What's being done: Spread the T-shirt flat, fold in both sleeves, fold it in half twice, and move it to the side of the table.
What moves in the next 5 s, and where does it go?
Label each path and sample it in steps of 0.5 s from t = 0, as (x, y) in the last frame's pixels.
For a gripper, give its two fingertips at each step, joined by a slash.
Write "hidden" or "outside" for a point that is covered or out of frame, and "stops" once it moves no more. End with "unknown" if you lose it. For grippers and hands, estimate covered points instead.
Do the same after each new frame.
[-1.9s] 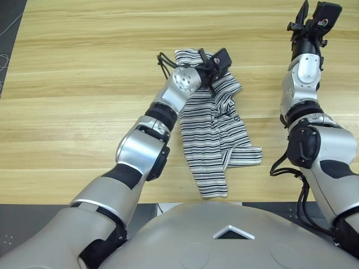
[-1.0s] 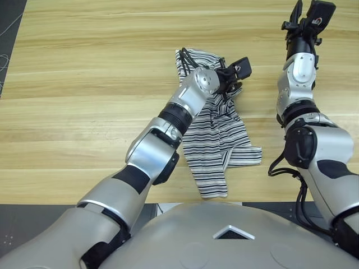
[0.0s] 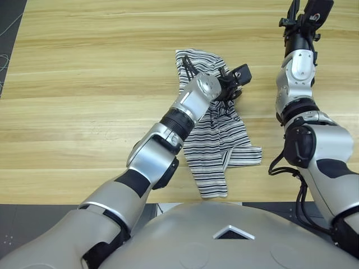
black and white striped T-shirt: (212, 123) (212, 123) (212, 123) (212, 122) (213, 120) (192, 108) (166, 105) (164, 105) (164, 105) (164, 105) (176, 100)
left gripper: (234, 87)/(238, 94) (231, 88)/(234, 93) (231, 88)/(233, 91) (215, 76)/(216, 78) (179, 50)/(181, 53) (121, 67)/(121, 69) (91, 78)/(92, 81) (78, 71)/(86, 75) (48, 38)/(58, 40) (123, 76)/(129, 83) (146, 44)/(153, 56)
right gripper: (296, 0)/(310, 0) (295, 0)/(309, 0) (294, 0)/(308, 0) (293, 0)/(307, 0) (292, 0)/(305, 0) (292, 0)/(306, 0) (291, 0)/(305, 0) (275, 4)/(288, 2) (212, 28)/(221, 18) (195, 77)/(201, 67) (221, 80)/(226, 70)

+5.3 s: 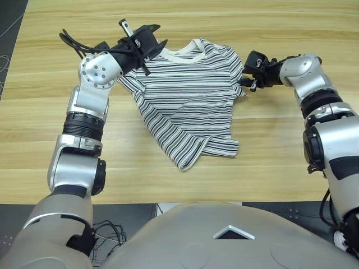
black and white striped T-shirt: (184, 96) (184, 96) (184, 97) (185, 99) (190, 104) (191, 105) (190, 110) (190, 113) (188, 114) (186, 116) (184, 118)
left gripper: (160, 26)/(168, 40) (190, 61)/(193, 75) (187, 113)/(187, 126) (168, 132)/(167, 143) (144, 146)/(143, 157) (176, 120)/(174, 132) (186, 146)/(182, 157) (176, 154)/(174, 166) (170, 155)/(169, 168) (166, 165)/(164, 177) (161, 175)/(160, 186)
right gripper: (237, 82)/(242, 72) (241, 81)/(242, 69) (222, 101)/(221, 88) (208, 124)/(208, 114) (223, 112)/(224, 102) (222, 117)/(223, 106) (221, 117)/(222, 106) (219, 116)/(220, 105) (218, 115)/(219, 105) stops

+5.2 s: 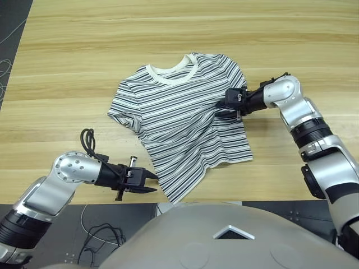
black and white striped T-shirt: (183, 119) (190, 124) (192, 126) (192, 126) (212, 114) (217, 111) stops
left gripper: (159, 179)/(158, 190) (164, 134)/(163, 147) (164, 99)/(165, 113) (171, 101)/(171, 115) (171, 106)/(171, 120) (136, 40)/(144, 47) (138, 41)/(149, 42) (136, 69)/(147, 69) (144, 77)/(152, 76) (151, 76)/(153, 76) (161, 65)/(163, 66)
right gripper: (215, 115)/(215, 105) (233, 133)/(231, 124) (220, 81)/(221, 68) (207, 74)/(212, 63) (238, 71)/(243, 62) (238, 32)/(245, 20) (230, 13)/(240, 2) (227, 14)/(235, 0) (228, 17)/(234, 3) (227, 20)/(233, 5) (227, 23)/(232, 9)

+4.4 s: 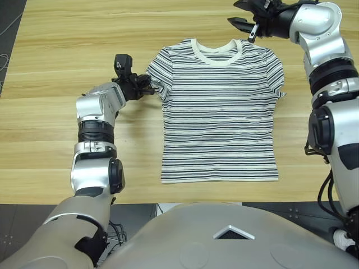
left gripper: (149, 78)/(151, 78) (159, 67)/(161, 68) (177, 67)/(179, 68) (192, 68)/(198, 70) (181, 52)/(191, 56) (147, 33)/(158, 35) (141, 31)/(151, 33) (141, 32)/(151, 34) (140, 32)/(151, 35) (141, 31)/(152, 33) (143, 30)/(153, 32)
right gripper: (227, 19)/(233, 4) (227, 23)/(233, 8) (224, 28)/(229, 13) (223, 29)/(228, 14) (255, 31)/(262, 19) (266, 63)/(279, 51) (268, 74)/(282, 64) (272, 76)/(282, 70) (275, 75)/(277, 73) (270, 69)/(272, 67) (264, 65)/(267, 63)

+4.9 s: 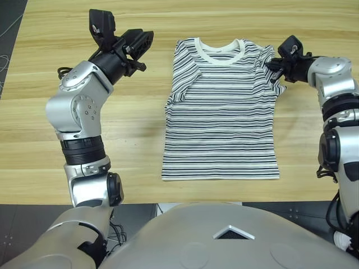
left gripper: (142, 30)/(153, 32) (144, 29)/(155, 32) (145, 29)/(156, 31) (146, 30)/(157, 32) (146, 31)/(158, 33) (148, 31)/(159, 33) (149, 31)/(160, 33) (149, 31)/(160, 33) (150, 32)/(161, 34) (151, 32)/(161, 35) (156, 71)/(167, 68)
right gripper: (265, 64)/(268, 63) (257, 68)/(260, 66) (250, 71)/(252, 69) (242, 76)/(245, 74) (235, 81)/(238, 78) (240, 68)/(244, 59) (277, 64)/(282, 56) (262, 75)/(266, 67) (245, 89)/(248, 81) (231, 95)/(233, 86) (240, 113)/(243, 109)

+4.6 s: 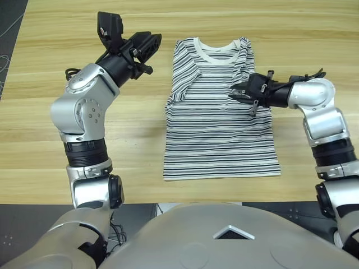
black and white striped T-shirt: (219, 113) (219, 113) (218, 114) (218, 114) (218, 114) (218, 114) (218, 113) (217, 111) (214, 121) (210, 116) (212, 103)
left gripper: (151, 32)/(162, 35) (157, 81)/(168, 76) (162, 129)/(174, 117) (168, 177)/(181, 159) (171, 178)/(182, 161) (176, 169)/(178, 165) (181, 172)/(183, 170) (173, 161)/(176, 157) (167, 170)/(169, 167) (160, 148)/(162, 144) (159, 98)/(160, 94)
right gripper: (228, 96)/(230, 87) (243, 117)/(246, 115) (257, 138)/(263, 143) (271, 159)/(279, 171) (265, 163)/(275, 171) (263, 174)/(265, 176) (262, 172)/(264, 174) (253, 166)/(255, 168) (258, 170)/(260, 173) (259, 145)/(261, 148) (261, 94)/(263, 96)

